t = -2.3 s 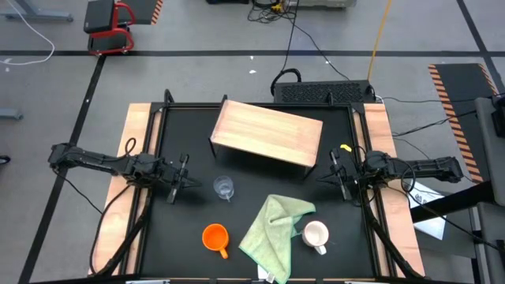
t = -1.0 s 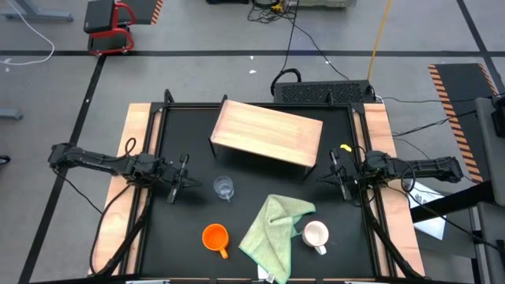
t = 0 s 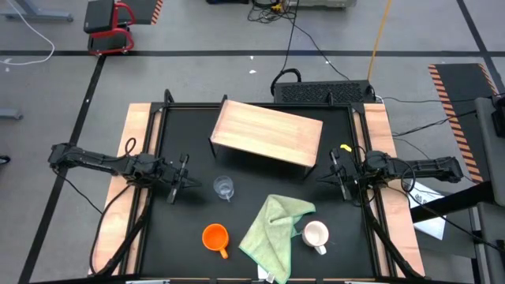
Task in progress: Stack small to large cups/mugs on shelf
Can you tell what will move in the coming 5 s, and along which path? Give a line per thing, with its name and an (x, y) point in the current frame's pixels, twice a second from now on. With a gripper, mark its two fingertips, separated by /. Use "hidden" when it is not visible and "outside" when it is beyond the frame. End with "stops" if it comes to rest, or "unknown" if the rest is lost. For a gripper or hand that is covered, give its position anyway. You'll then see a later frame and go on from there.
left gripper: (201, 186)/(201, 185) (202, 186)/(202, 184) (202, 186)/(202, 184) (203, 182)/(203, 181) (204, 176)/(204, 174) (218, 174)/(218, 172) (229, 176)/(229, 174) (230, 172)/(230, 170) (230, 171)/(230, 170) (225, 173)/(226, 171) (224, 180)/(225, 178)

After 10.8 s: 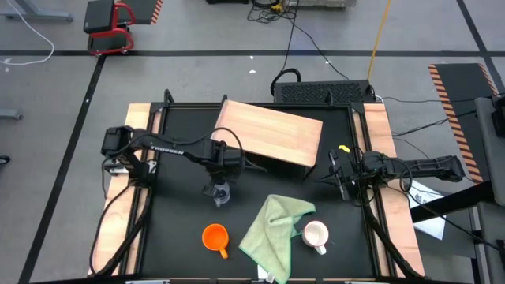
small clear cup: (221, 192) (222, 194) (219, 192) (221, 192) (220, 189) (219, 186) (217, 181) (211, 172) (211, 170) (217, 163) (223, 153)
left gripper: (220, 189)/(218, 187) (221, 191)/(219, 189) (218, 189)/(215, 187) (219, 188)/(217, 185) (218, 185)/(215, 182) (216, 182)/(214, 179) (214, 177)/(212, 175) (209, 168)/(206, 166) (208, 166)/(206, 163) (214, 159)/(212, 157) (220, 149)/(217, 147)

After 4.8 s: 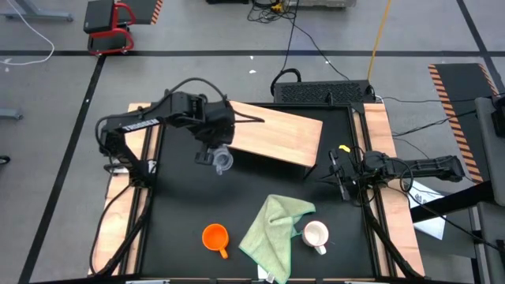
small clear cup: (222, 159) (225, 145) (225, 144) (225, 137) (228, 129) (228, 127) (229, 131) stops
left gripper: (219, 155)/(216, 152) (222, 141)/(219, 139) (222, 140)/(219, 138) (222, 133)/(219, 131) (224, 126)/(222, 123) (224, 124)/(222, 122) (224, 128)/(222, 126) stops

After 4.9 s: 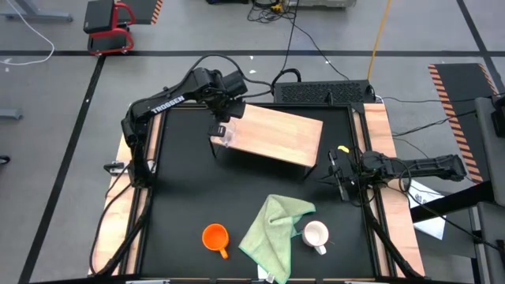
left gripper: (223, 129)/(220, 127) (224, 129)/(222, 127) (226, 129)/(223, 127) (228, 128)/(221, 125) (228, 127)/(221, 124) (227, 126)/(220, 123) (227, 124)/(219, 120) (224, 119)/(216, 116) (219, 116)/(211, 113) stops

